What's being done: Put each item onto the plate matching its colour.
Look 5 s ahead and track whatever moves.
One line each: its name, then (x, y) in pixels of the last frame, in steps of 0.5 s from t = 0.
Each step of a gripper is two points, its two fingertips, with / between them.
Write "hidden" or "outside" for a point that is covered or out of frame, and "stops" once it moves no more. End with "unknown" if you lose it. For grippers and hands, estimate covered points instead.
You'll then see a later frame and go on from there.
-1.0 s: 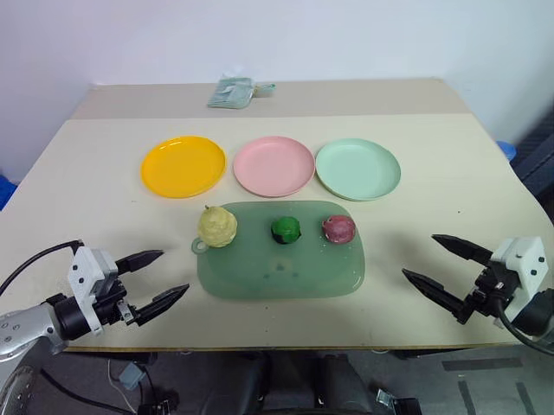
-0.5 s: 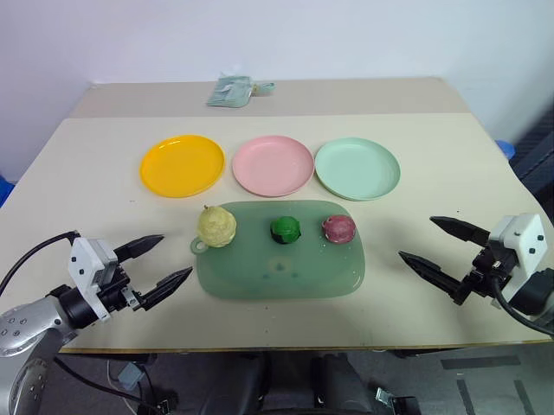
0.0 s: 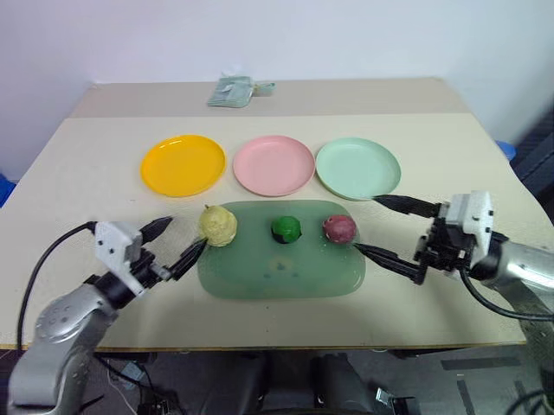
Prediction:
yellow pear: (217, 227) (216, 226) (209, 199) (189, 158) (185, 157) (185, 164) (185, 165) (185, 165) (182, 166) (176, 168) (173, 168)
green lime: (286, 230) (286, 230) (287, 229) (285, 228) (283, 228) (281, 227) (280, 227) (280, 227) (299, 200) (329, 163) (349, 160)
dark red round fruit: (338, 229) (338, 229) (341, 228) (339, 227) (337, 226) (334, 225) hidden hidden hidden hidden (325, 223)
left gripper: (173, 217)/(208, 239) (201, 211)/(236, 227) (192, 189)/(229, 198) (175, 150)/(207, 155) (175, 164)/(207, 177) (189, 196)/(212, 221) (184, 223)/(198, 262) (187, 235)/(197, 280) (197, 227)/(210, 271) (210, 214)/(230, 253) (217, 209)/(242, 245)
right gripper: (372, 198)/(353, 244) (338, 190)/(326, 240) (339, 192)/(325, 241) (341, 189)/(325, 233) (332, 188)/(315, 230) (315, 188)/(299, 229) (294, 197)/(277, 233) (283, 202)/(267, 234) (299, 186)/(286, 206) (332, 153)/(316, 166) (354, 140)/(333, 149)

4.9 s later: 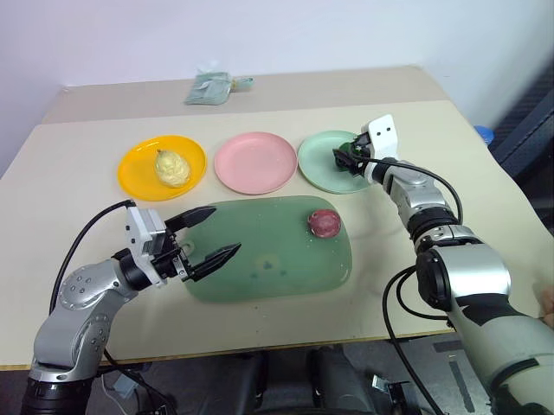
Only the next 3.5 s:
green lime: (348, 156) (351, 180) (357, 176) stops
dark red round fruit: (325, 223) (327, 224) (327, 224) (325, 220) (308, 199) (269, 171) (265, 170) (269, 176)
left gripper: (216, 207)/(241, 244) (221, 213)/(244, 250) (228, 211)/(248, 248) (227, 215)/(249, 251) (213, 215)/(240, 244) (165, 204)/(205, 215) (162, 207)/(202, 220) (173, 215)/(207, 238)
right gripper: (351, 144)/(332, 150) (363, 124)/(336, 143) (339, 196)/(321, 218) (331, 206)/(310, 229) (316, 190)/(296, 207) (278, 164)/(257, 178) (302, 174)/(280, 194) (354, 196)/(331, 223)

